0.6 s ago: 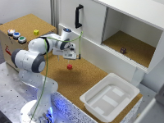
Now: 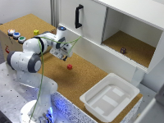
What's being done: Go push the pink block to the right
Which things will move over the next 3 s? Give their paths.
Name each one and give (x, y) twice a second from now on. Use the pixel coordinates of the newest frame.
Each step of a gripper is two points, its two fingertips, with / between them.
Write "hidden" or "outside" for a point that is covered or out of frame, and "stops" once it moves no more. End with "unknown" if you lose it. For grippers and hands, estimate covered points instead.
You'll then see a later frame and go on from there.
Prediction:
pinkish-red block: (69, 67) (69, 67) (69, 67) (70, 67) (74, 70) (76, 72) (76, 73)
gripper: (66, 57)/(59, 53) (65, 60)/(59, 56) (64, 60)/(63, 59) (69, 62)/(69, 62) (75, 66)/(75, 66) (79, 68)/(79, 68) (75, 65)/(75, 65)

